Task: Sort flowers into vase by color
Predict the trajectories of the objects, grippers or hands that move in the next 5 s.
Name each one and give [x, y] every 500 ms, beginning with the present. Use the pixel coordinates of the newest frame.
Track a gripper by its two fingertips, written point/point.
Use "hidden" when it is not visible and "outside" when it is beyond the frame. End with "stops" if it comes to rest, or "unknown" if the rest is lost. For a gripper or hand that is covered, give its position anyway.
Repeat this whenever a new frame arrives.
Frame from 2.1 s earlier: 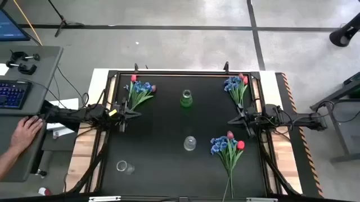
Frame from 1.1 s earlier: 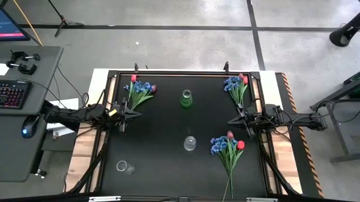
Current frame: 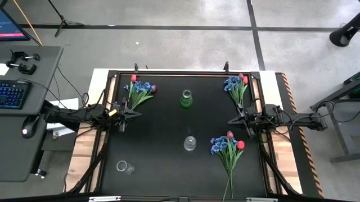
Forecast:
dark red tulip: [240, 94] [240, 94] [240, 94] [240, 94] [240, 94] [240, 94] [240, 94] [240, 94] [240, 94] [239, 92] [233, 78]
right gripper: [228, 122]/[228, 123] [228, 122]/[228, 123] [228, 122]/[228, 123] [228, 122]/[228, 123] [228, 122]/[228, 123] [228, 118]/[228, 120] [229, 108]/[229, 111] [232, 101]/[232, 104] [235, 93]/[236, 97] [236, 85]/[237, 90] [229, 77]/[230, 81]

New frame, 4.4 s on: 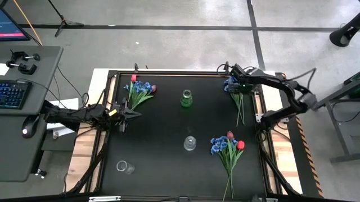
dark red tulip: [240, 94] [234, 81] [228, 68] [218, 60] [200, 60] [191, 73] [193, 85] stops
right gripper: [237, 87]/[238, 91] [231, 79]/[232, 82] [224, 71]/[225, 73] [214, 66]/[214, 68] [197, 66]/[197, 68] [189, 75]/[189, 77] [193, 86]/[193, 92] [214, 97]/[214, 104] [227, 119]/[228, 127] [227, 130]/[231, 136] [227, 134]/[231, 139]

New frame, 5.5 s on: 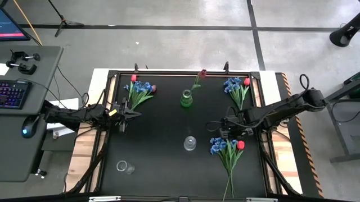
dark red tulip: [231, 158] [231, 158] [232, 158] [234, 157] [230, 126] [207, 95] [195, 81] [193, 79] [191, 78] [189, 79] [189, 82]
right gripper: [227, 136]/[232, 140] [227, 137]/[232, 140] [228, 139]/[231, 141] [229, 139]/[231, 140] [228, 113]/[229, 115] [209, 84]/[209, 86] [198, 72]/[198, 74] [194, 70]/[194, 72] [191, 69]/[191, 70] [191, 68]/[190, 72] [192, 68]/[191, 75]

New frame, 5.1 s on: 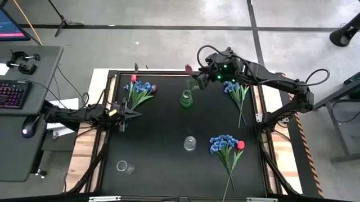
dark red tulip: [141, 102] [141, 102] [141, 102] [141, 102] [141, 102] [141, 102] [141, 101] [143, 99] [147, 95] [149, 88] [154, 78]
blue flower bunch: [137, 95] [137, 95] [137, 95] [137, 95] [137, 95] [137, 96] [138, 96] [139, 94] [143, 93] [153, 92] [161, 93]
left gripper: [141, 114]/[141, 115] [141, 114]/[141, 115] [123, 98]/[125, 100] [126, 92]/[128, 96] [136, 95]/[139, 100] [140, 97]/[143, 100] [141, 98]/[143, 100] [142, 95]/[144, 97] [145, 91]/[146, 93] [144, 91]/[145, 93] [150, 92]/[151, 94]
right gripper: [192, 68]/[191, 76] [193, 69]/[190, 77] [211, 62]/[211, 71] [217, 60]/[213, 69] [214, 65]/[209, 73] stops

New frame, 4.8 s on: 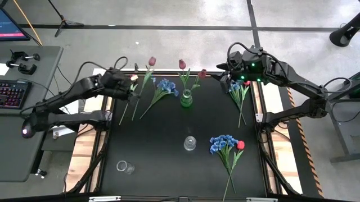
dark red tulip: [145, 81] [167, 72] [183, 68] [174, 68] [181, 73] [181, 83] [179, 89] stops
left gripper: [139, 95]/[140, 97] [167, 87]/[167, 89] [185, 84]/[185, 85] [181, 81]/[181, 83] [183, 83]/[183, 85] [184, 88]/[185, 91] [179, 90]/[183, 95] [164, 86]/[167, 93] [156, 82]/[158, 91] stops
right gripper: [217, 66]/[211, 75] [214, 66]/[208, 74] [212, 65]/[206, 74] [214, 64]/[208, 72] [215, 63]/[209, 72] [215, 63]/[209, 72] [215, 63]/[209, 71] [215, 63]/[209, 71] [219, 63]/[214, 71] [223, 76]/[218, 84] [224, 115]/[224, 123]

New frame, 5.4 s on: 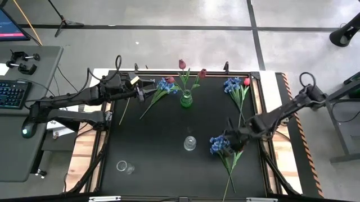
blue flower bunch: [224, 151] [224, 151] [223, 149] [217, 111] [197, 108] [190, 114] [186, 113] [188, 108] [188, 114] [189, 120] [190, 123]
left gripper: [155, 81]/[157, 90] [155, 81]/[157, 90] [155, 81]/[157, 90] [153, 78]/[156, 86] [152, 75]/[156, 84] [152, 74]/[156, 83] [150, 76]/[153, 85] [145, 75]/[147, 85] stops
right gripper: [225, 146]/[228, 154] [222, 159]/[227, 163] [222, 160]/[224, 162] [218, 125]/[218, 127] [200, 118]/[200, 120] [195, 124]/[195, 125] [190, 123]/[190, 125] [190, 119]/[190, 121] [191, 125]/[191, 126] [192, 128]/[192, 130] [192, 131]/[192, 133]

